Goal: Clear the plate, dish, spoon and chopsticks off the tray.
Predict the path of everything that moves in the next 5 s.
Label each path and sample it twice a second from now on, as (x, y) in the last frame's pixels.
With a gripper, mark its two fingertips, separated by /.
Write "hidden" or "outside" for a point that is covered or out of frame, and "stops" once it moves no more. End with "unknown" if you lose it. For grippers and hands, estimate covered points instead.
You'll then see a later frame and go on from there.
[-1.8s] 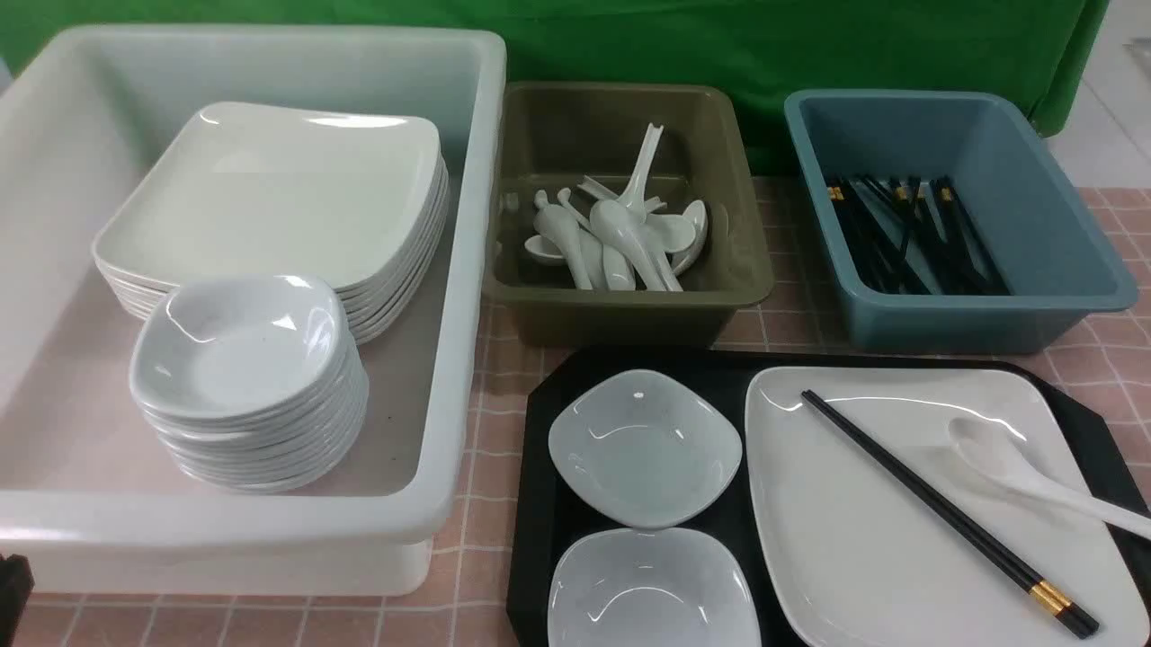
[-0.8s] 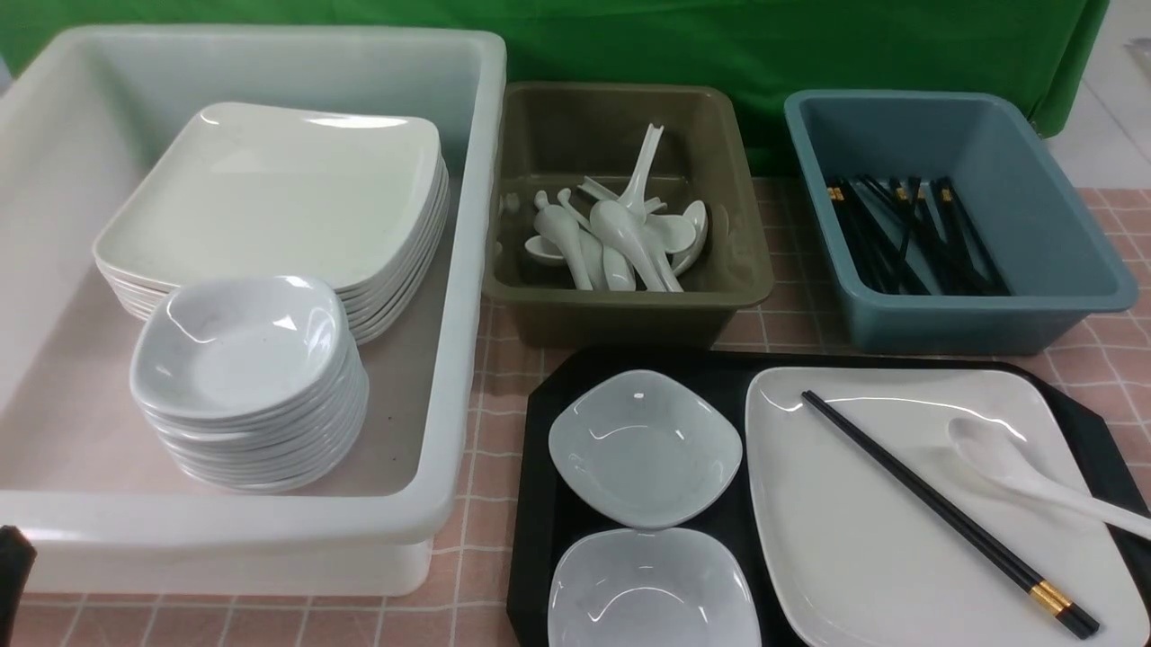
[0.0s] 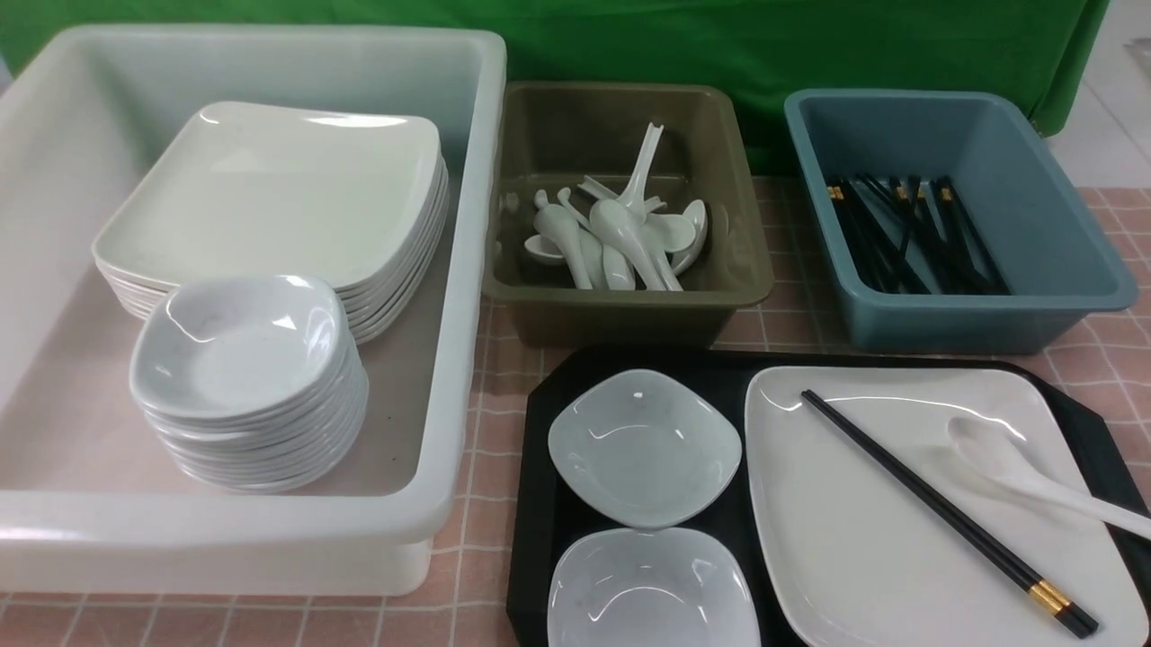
black chopsticks with gold bands: (951, 514) (951, 514) (951, 514) (951, 514) (954, 514) (960, 468) (984, 234) (954, 139) (920, 195) (914, 235) (914, 235)
robot's left gripper: outside (223, 359)/(228, 360) (635, 486)/(636, 486) (732, 418)/(733, 419) (731, 408)/(733, 409) (757, 312)/(759, 313) (781, 90)/(783, 91) (786, 190)/(787, 191) (753, 230)/(754, 231) (733, 394)/(735, 395) (752, 472)/(753, 473)
robot's right gripper: outside outside (993, 561)/(1031, 540) (977, 545)/(1017, 528) (972, 558)/(998, 547) (950, 578)/(968, 566) (1018, 195)/(1042, 187) (937, 160)/(957, 158) (955, 203)/(997, 200) (1053, 401)/(1091, 388) (1024, 511)/(1087, 473)

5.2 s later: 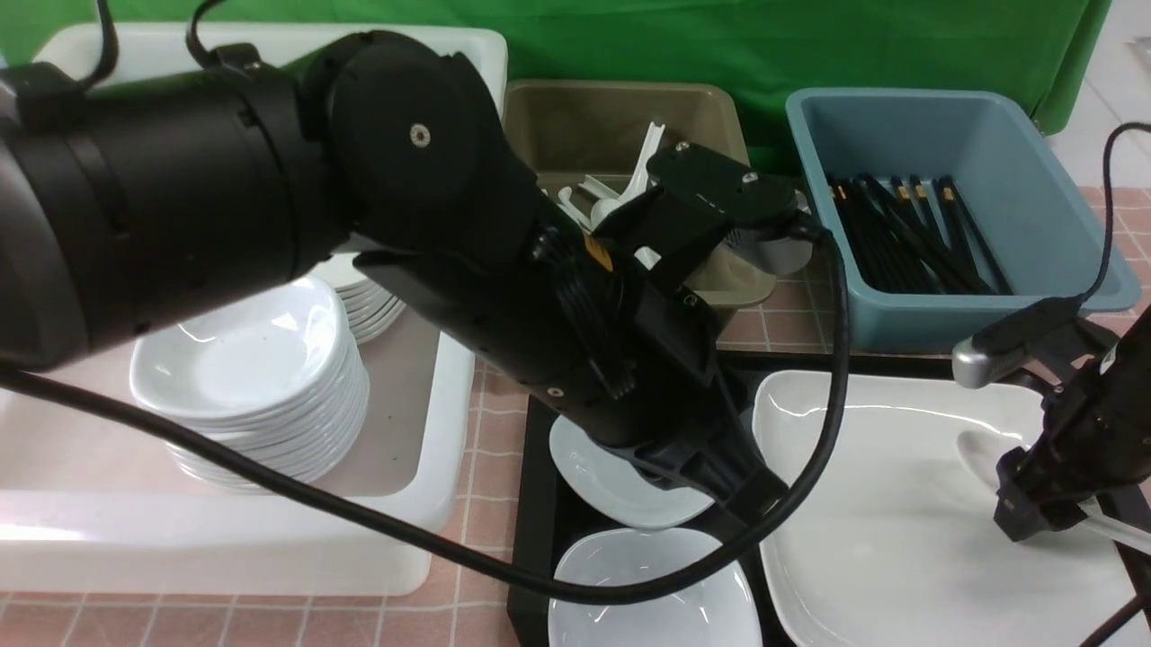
white soup spoon: (1047, 489) (1039, 448) (768, 116) (682, 192) (676, 241) stops
small white dish: (653, 600) (653, 600) (653, 600) (653, 600) (653, 600) (653, 600) (653, 600) (664, 582) (659, 446) (294, 268) (229, 319)
robot's left gripper: (752, 471)/(754, 472) (752, 434)/(753, 436) (574, 177)/(576, 178) (573, 206)/(574, 207) (645, 491)/(648, 494) (610, 517)/(653, 560) (593, 550)/(642, 597) (607, 575)/(624, 590) (627, 425)/(631, 427) (166, 196)/(170, 195) (137, 323)/(168, 311)
robot's right gripper: (1012, 529)/(1072, 491) (1005, 471)/(1032, 451) (707, 111)/(738, 99) (650, 152)/(705, 139) (959, 128)/(963, 126) (1109, 317)/(1113, 314) (1136, 324)/(1141, 320) (1135, 323)/(1139, 319) (1115, 306)/(1119, 302) (763, 327)/(765, 322) (616, 276)/(618, 271)

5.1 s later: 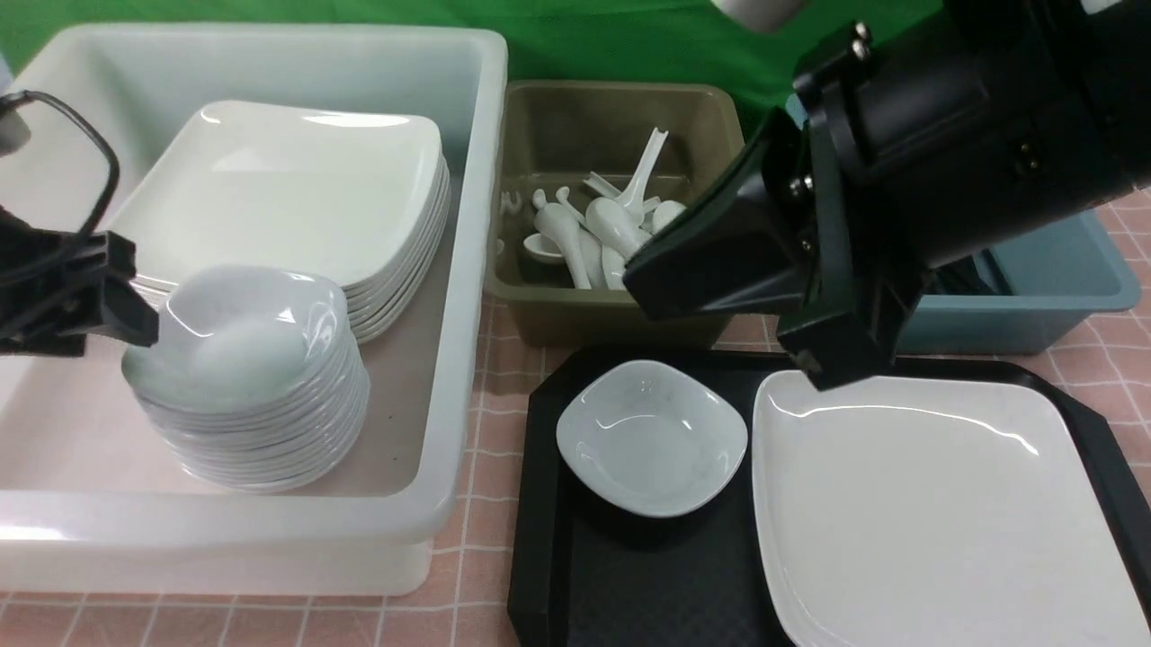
small white dish: (651, 437) (651, 437) (651, 437) (648, 429) (610, 354) (455, 202) (259, 303) (230, 331) stops
robot's left gripper: (96, 334)/(158, 318) (425, 219)/(432, 222) (672, 456)/(703, 502) (660, 471)/(687, 523) (679, 431)/(683, 436) (434, 109)/(438, 112) (274, 271)/(278, 272) (287, 275)/(347, 301) (656, 307)/(658, 307) (733, 385)/(782, 402) (748, 394)/(809, 412)
robot's right gripper: (648, 285)/(650, 280) (971, 309)/(975, 306) (1114, 428)/(1118, 425) outside outside (864, 258)/(867, 255) (560, 176)/(564, 174) (633, 222)/(636, 219) outside outside outside

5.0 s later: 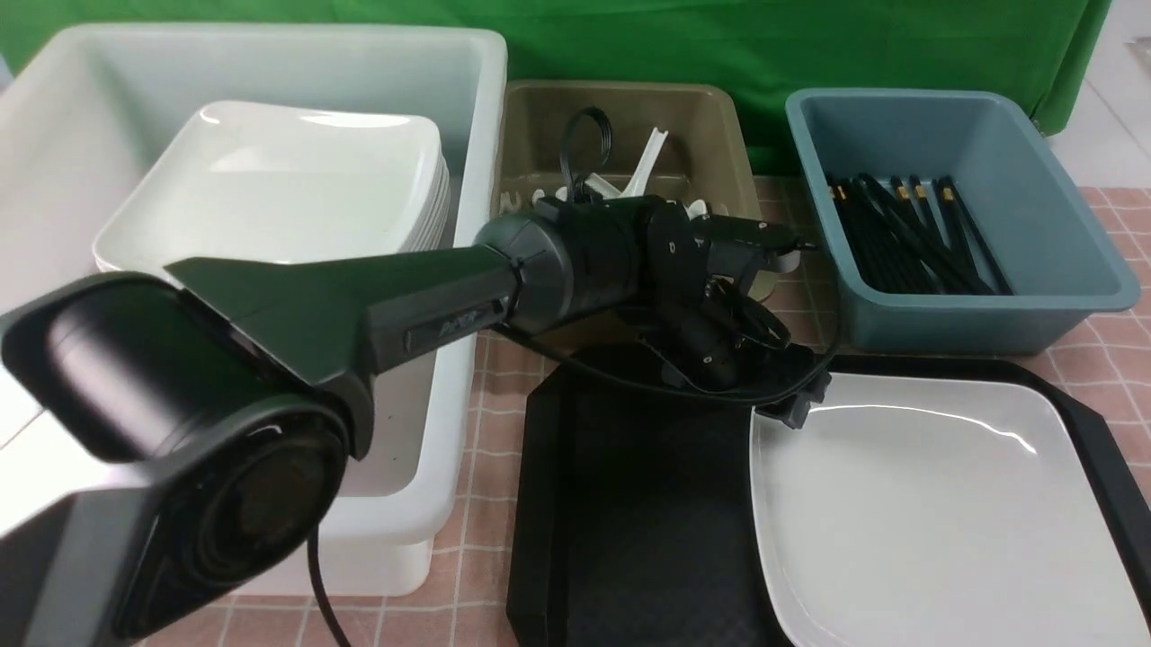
large white square plate: (942, 518) (942, 528) (931, 509) (845, 428) (572, 111) (194, 45) (218, 94) (246, 136) (260, 174) (271, 192) (270, 192)
robot's left gripper: (748, 394)/(809, 412) (787, 411)/(821, 424) (805, 386)/(817, 391) (802, 222)/(805, 224) outside outside (8, 48)/(10, 44) (71, 109)/(75, 105) (85, 213)/(130, 183) (109, 168)/(143, 152) outside
robot's right gripper: outside outside outside outside (1077, 189)/(1080, 186) (717, 81)/(720, 78) (637, 63)/(640, 60) (635, 69)/(639, 66) (617, 10)/(621, 8) (690, 50)/(695, 48) outside

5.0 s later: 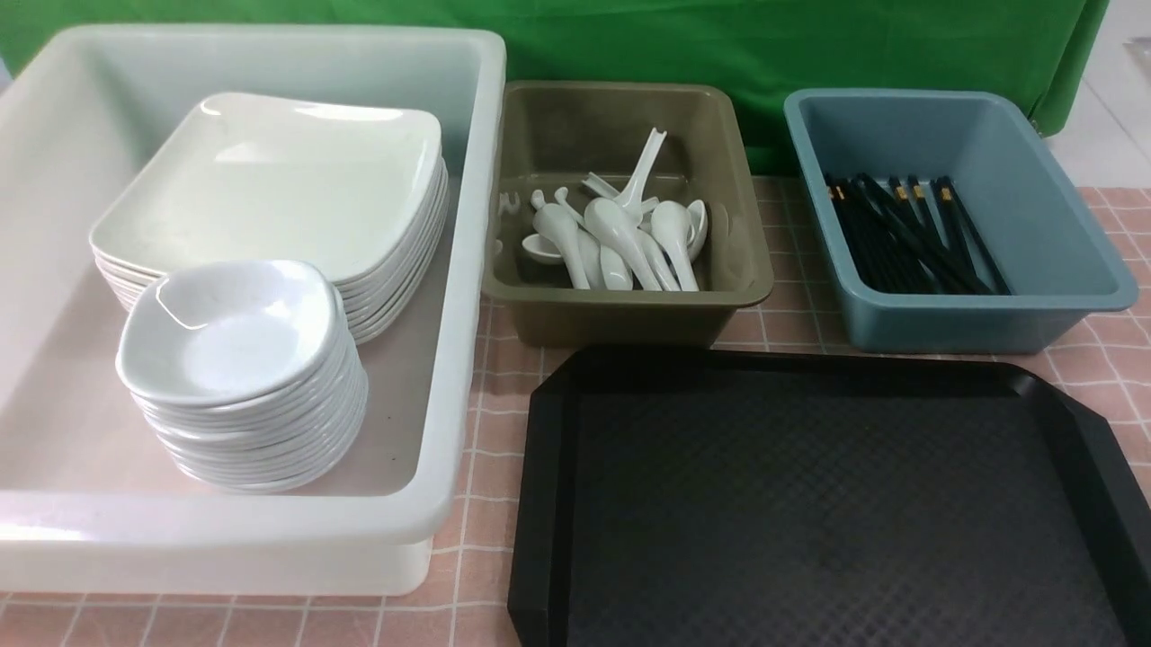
robot's left gripper: outside (113, 366)/(113, 366) (63, 399)/(66, 400) (37, 400)/(40, 401) outside (26, 565)/(30, 566) stops

